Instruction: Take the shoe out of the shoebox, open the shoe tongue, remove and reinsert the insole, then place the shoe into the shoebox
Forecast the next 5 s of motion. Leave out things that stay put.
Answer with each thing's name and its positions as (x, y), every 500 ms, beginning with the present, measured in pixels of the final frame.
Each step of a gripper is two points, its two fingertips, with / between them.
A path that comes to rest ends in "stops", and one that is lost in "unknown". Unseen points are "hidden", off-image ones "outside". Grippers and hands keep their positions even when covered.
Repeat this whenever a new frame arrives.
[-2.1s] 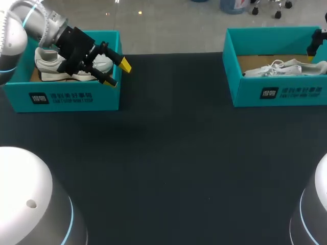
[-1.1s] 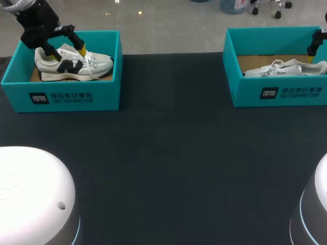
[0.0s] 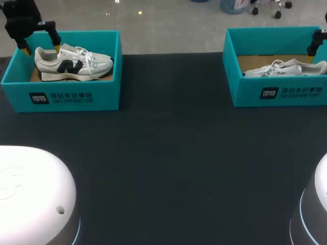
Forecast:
robot's left gripper: (57, 52)/(32, 55) (49, 53)/(24, 53) (36, 58)/(11, 56) (39, 52)/(15, 50) (42, 48)/(19, 47) (43, 46)/(20, 45) (45, 48)/(22, 48) (45, 51)/(22, 51) (43, 50)/(27, 49) (44, 52)/(30, 51) (43, 55)/(33, 55)

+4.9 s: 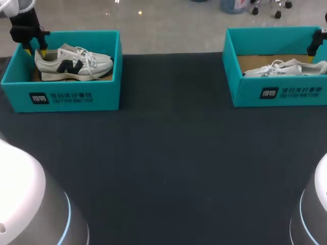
white sneaker with black logo: (74, 65) (74, 65) (74, 65) (74, 65) (73, 64) (71, 59) (69, 46) (65, 33) (57, 16) (54, 12) (64, 16)
robot's left gripper: (43, 55)/(33, 54) (43, 59)/(33, 58) (43, 63)/(33, 62) (44, 67)/(35, 66) (41, 68)/(35, 68) (38, 64)/(34, 64) (33, 49)/(29, 49) (29, 35)/(24, 34) (19, 21)/(14, 21) (15, 15)/(9, 15) (22, 20)/(16, 19)

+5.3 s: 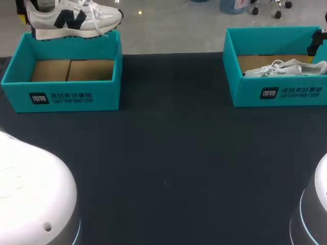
white sneaker with black logo: (72, 19) (77, 24) (82, 29) (87, 33) (95, 35) (111, 40) (130, 48) (139, 54) (141, 56) (154, 64) (168, 80)
robot's left gripper: (32, 23)/(26, 22) (38, 28)/(33, 27) (42, 35)/(36, 34) (42, 36)/(36, 35) (49, 36)/(43, 35) (63, 43)/(57, 43) (83, 56)/(77, 56) (94, 64)/(88, 64) (94, 64)/(87, 64) (104, 69)/(98, 70) (127, 85)/(120, 85)

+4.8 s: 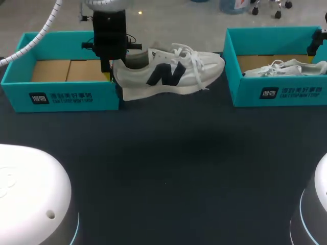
white sneaker with black logo: (166, 72) (171, 92) (176, 112) (181, 132) (178, 137) (176, 141) (175, 144) stops
robot's left gripper: (115, 79)/(109, 79) (135, 91)/(129, 90) (137, 112)/(131, 111) (136, 133)/(130, 132) (132, 144)/(127, 143) (132, 147)/(126, 147) (138, 148)/(123, 147) (145, 138)/(118, 141) (136, 126)/(112, 140) (130, 125)/(107, 142) (126, 119)/(109, 142)

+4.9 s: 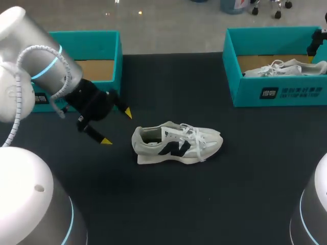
robot's left gripper: (129, 119)/(111, 142) (114, 121)/(104, 146) (113, 121)/(103, 147) (109, 124)/(107, 148) (109, 126)/(109, 149) (116, 130)/(116, 151) (127, 129)/(126, 149) (135, 132)/(134, 152) (141, 135)/(140, 155) (145, 137)/(144, 156) (148, 139)/(146, 156)

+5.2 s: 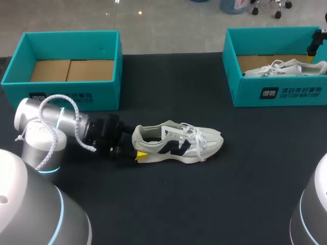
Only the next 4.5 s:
robot's right gripper: (310, 61)/outside (310, 61)/outside (302, 60)/outside (283, 61)/(311, 62) (277, 63)/(307, 62) (274, 62)/(304, 61) (238, 76)/(269, 75) (215, 93)/(246, 90) (216, 96)/(246, 93) (188, 107)/(219, 104)

